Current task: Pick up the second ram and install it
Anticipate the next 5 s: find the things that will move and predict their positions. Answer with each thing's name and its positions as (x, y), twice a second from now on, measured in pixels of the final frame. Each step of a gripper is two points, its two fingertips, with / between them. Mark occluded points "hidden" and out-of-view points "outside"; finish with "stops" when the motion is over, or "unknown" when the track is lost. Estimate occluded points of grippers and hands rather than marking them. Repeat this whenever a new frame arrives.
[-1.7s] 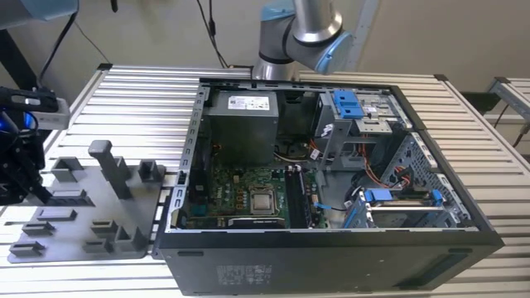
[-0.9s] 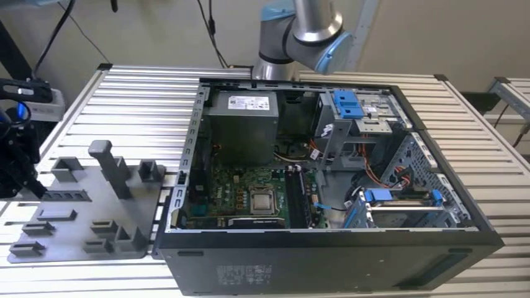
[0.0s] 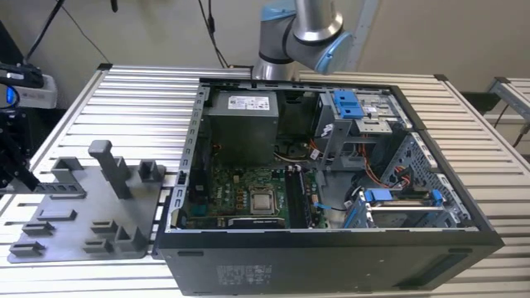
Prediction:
dark RAM stick: (36, 188) (31, 182) (26, 176) (20, 169) (14, 162) (7, 155) (2, 148) (0, 142) (0, 137) stops
gripper: (29, 190)/(28, 192) (24, 185)/(23, 187) (18, 179)/(17, 181) (12, 172)/(11, 174) (4, 164)/(3, 166) outside outside outside outside stops

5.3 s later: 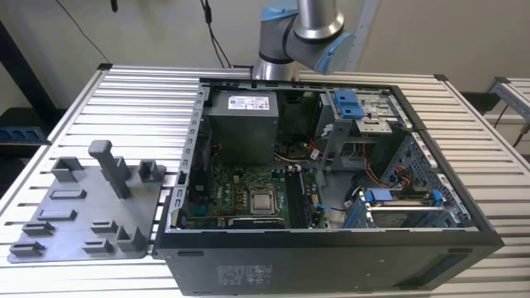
dark RAM stick: (0, 135) (0, 135) (3, 135) (12, 135) (21, 135) (32, 135) (45, 135) (57, 135) (70, 135) (84, 135) (98, 135)
gripper: outside outside outside (1, 135)/outside (12, 135)/(10, 137) (24, 135)/(23, 137) (37, 135)/(35, 137) (51, 135)/(49, 137) (65, 135)/(64, 137) (80, 134)/(78, 137) (94, 134)/(92, 137)

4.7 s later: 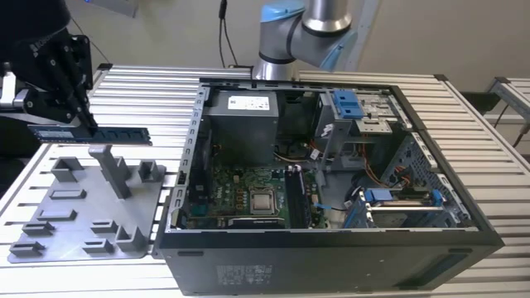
dark RAM stick: (89, 135) (104, 135) (118, 135) (131, 135) (144, 135) (158, 135) (173, 135) (189, 135) (204, 135) (219, 135) (234, 135)
gripper: (85, 134)/(84, 137) (99, 134)/(98, 137) (113, 134)/(112, 137) (126, 134)/(125, 136) (140, 134)/(139, 136) (155, 134)/(154, 136) (169, 134)/(169, 136) (184, 134)/(184, 136) (199, 134)/(199, 136) (214, 133)/(214, 136) (229, 133)/(229, 136)

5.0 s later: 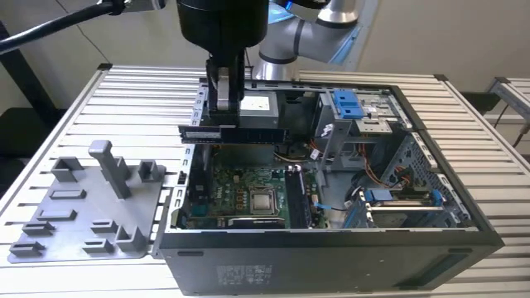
dark RAM stick: (234, 135) (248, 135) (263, 135) (278, 135) (293, 135) (304, 135) (315, 135) (326, 136) (335, 136) stops
gripper: (229, 133)/(229, 136) (244, 133)/(244, 135) (259, 133)/(259, 135) (274, 133)/(274, 135) (289, 133)/(289, 135) (303, 133)/(304, 135) (317, 133)/(317, 135) (329, 132)/(330, 135) stops

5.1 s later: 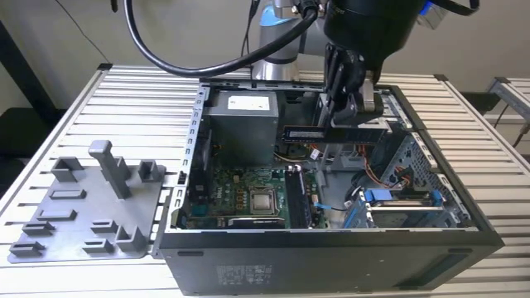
dark RAM stick: (335, 135) (333, 130) (331, 125) (329, 119) (327, 114) (325, 108) (323, 104) (323, 101) (322, 99) stops
gripper: (330, 132)/(331, 134) (329, 129)/(330, 131) (327, 123)/(328, 125) (325, 117)/(325, 119) (323, 111)/(323, 113) (321, 106)/(322, 108) (320, 102)/(320, 104) (318, 99)/(319, 101) (317, 97)/(318, 98) stops

